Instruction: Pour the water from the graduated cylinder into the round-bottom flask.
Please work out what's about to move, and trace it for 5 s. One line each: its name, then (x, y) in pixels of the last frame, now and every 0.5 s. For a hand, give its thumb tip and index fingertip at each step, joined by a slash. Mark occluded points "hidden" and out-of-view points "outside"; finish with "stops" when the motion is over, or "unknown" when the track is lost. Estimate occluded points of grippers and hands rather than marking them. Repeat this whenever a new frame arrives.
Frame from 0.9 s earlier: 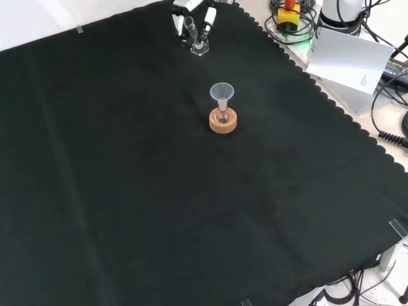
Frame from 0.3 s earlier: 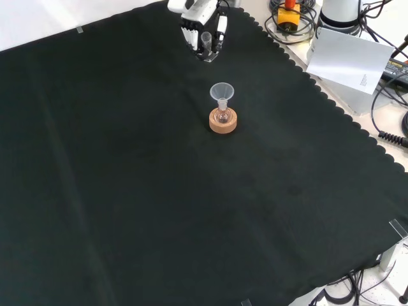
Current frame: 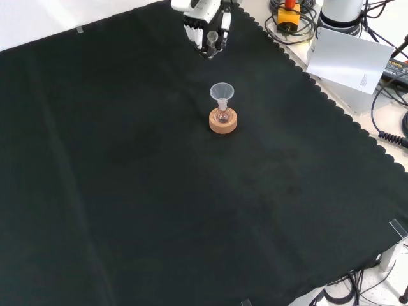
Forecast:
clear graduated cylinder: (211, 43) (215, 42) (217, 48) (218, 56) (216, 60) (213, 58) (214, 58) (217, 60) stops
white five-fingered robot hand: (221, 47)/(208, 52) (224, 48)/(211, 52) (228, 56)/(215, 61) (230, 63)/(216, 69) (226, 65)/(214, 72) (223, 63)/(212, 70) (224, 63)/(213, 70) (227, 63)/(216, 70) stops

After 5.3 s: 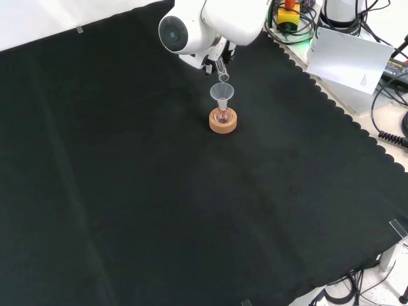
clear graduated cylinder: (219, 60) (218, 60) (218, 61) (219, 62) (219, 61) (219, 61) (219, 61) (219, 60) (217, 55) (207, 43) (199, 32)
white five-fingered robot hand: (227, 61)/(216, 68) (226, 61)/(216, 68) (226, 61)/(216, 69) (226, 61)/(216, 69) (226, 61)/(216, 69) (226, 60)/(216, 68) (226, 60)/(217, 68) (227, 60)/(217, 67) (226, 57)/(215, 64) (218, 47)/(206, 53) (210, 38)/(196, 43)

